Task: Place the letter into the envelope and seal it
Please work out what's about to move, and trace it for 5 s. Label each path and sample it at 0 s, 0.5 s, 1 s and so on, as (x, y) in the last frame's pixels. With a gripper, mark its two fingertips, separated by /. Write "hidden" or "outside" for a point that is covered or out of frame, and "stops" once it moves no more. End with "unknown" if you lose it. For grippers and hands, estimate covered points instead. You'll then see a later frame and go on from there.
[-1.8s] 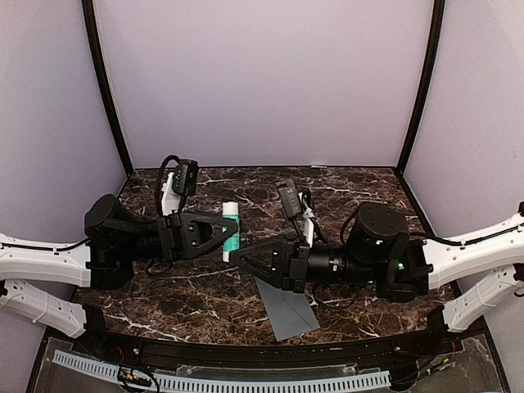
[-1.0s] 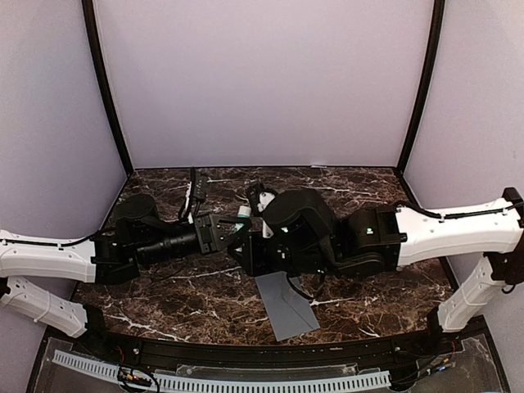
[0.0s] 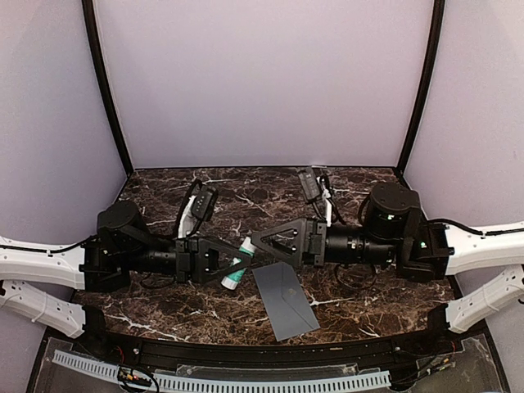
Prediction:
green and white glue stick: (238, 263) (244, 267) (246, 267) (252, 260) (252, 250) (240, 236) (227, 222) (216, 210) (208, 211) stops
robot's left gripper: (252, 257)/(250, 259) (257, 259)/(255, 261) (259, 259)/(257, 262) (254, 260)/(252, 264) (255, 264)/(253, 266) (257, 262)/(256, 263) (242, 251)/(244, 251) (213, 221)/(216, 222) (204, 224)/(207, 226) stops
robot's right gripper: (253, 239)/(262, 237) (247, 246)/(250, 244) (246, 246)/(248, 245) (254, 239)/(257, 239) (258, 230)/(260, 231) (258, 228)/(262, 230) (270, 227)/(294, 231) (356, 236)/(383, 245) (389, 250)/(412, 259) (392, 263)/(411, 269) (396, 267)/(408, 271)

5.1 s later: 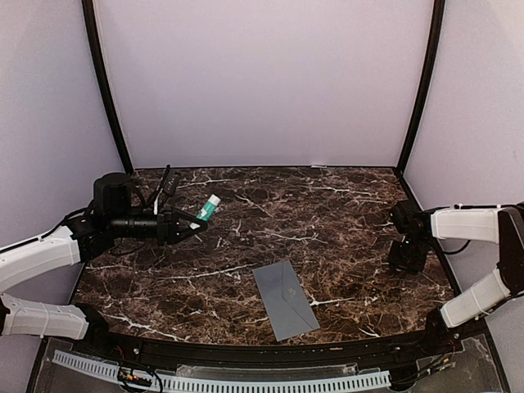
green and white glue stick: (206, 212) (206, 214) (211, 219) (236, 245) (253, 266) (253, 267) (253, 267) (253, 269) (252, 274) (252, 280) (245, 287)
small white cap: hidden (400, 267) hidden (341, 233) (289, 250) (283, 253) (277, 258) (271, 261) (270, 266) (269, 271) (261, 278)
robot's left gripper: (204, 223)/(206, 226) (205, 225)/(207, 227) (206, 226)/(208, 229) (239, 254)/(239, 260) (248, 274)/(247, 280) (248, 275)/(248, 281) (248, 276)/(248, 282) (249, 277)/(248, 284) (249, 282)/(248, 288) (249, 285)/(248, 291) (244, 293)/(243, 299)
robot's right gripper: (396, 266)/(408, 270) (399, 265)/(405, 267) (395, 248)/(401, 250) (337, 229)/(340, 231) (286, 254)/(289, 255) (282, 255)/(284, 256) (276, 259)/(278, 260) (273, 260)/(275, 262) (271, 265)/(274, 266) (269, 272)/(272, 272) (256, 277)/(260, 278)

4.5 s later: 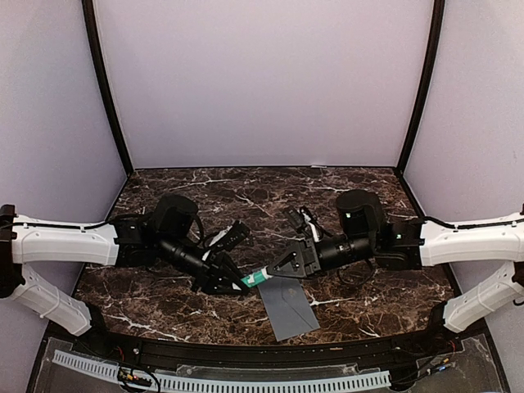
green and white glue stick: (252, 280) (244, 288) (236, 296) (238, 282) (243, 263) (243, 262) (243, 262) (244, 263) (244, 265) (243, 264) (287, 242)
small white cap: (269, 272) (260, 278) (250, 285) (251, 265) (253, 245) (255, 245) (257, 246) (256, 247) (255, 249) (256, 248) hidden
robot's left gripper: (249, 286)/(248, 292) (243, 294)/(243, 299) (235, 302)/(235, 307) (241, 283)/(240, 289) (244, 272)/(243, 278) (244, 272)/(243, 278) (244, 272)/(243, 278) (244, 274)/(244, 279) (244, 276)/(243, 281) (245, 273)/(244, 279) (245, 267)/(244, 282)
robot's right gripper: (268, 272)/(271, 273) (255, 278)/(259, 278) (243, 287)/(248, 287) (240, 288)/(253, 287) (249, 255)/(267, 258) (248, 247)/(264, 250) (250, 243)/(261, 245) (248, 249)/(254, 249) (241, 259)/(253, 259) (243, 251)/(255, 253) (251, 247)/(258, 247)

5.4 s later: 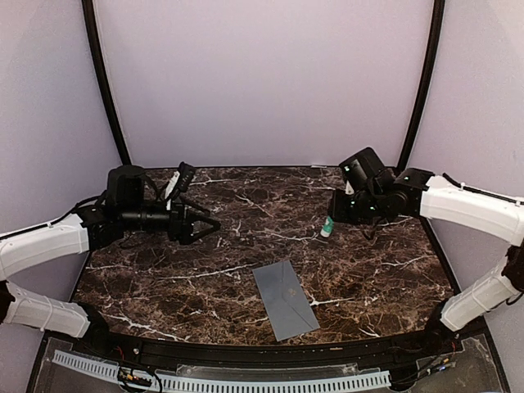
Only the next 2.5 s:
green and white glue stick: (329, 222) (398, 211) (405, 219) stops
robot's left gripper: (209, 214)/(219, 226) (162, 195)/(182, 194) (161, 194)/(181, 194) (162, 195)/(182, 194) (163, 195)/(182, 194) (137, 190)/(162, 185)
robot's right gripper: (330, 211)/(337, 212) (402, 201)/(408, 203) (408, 208)/(414, 210) (405, 209)/(416, 213) (400, 201)/(426, 210) (412, 173)/(439, 185)

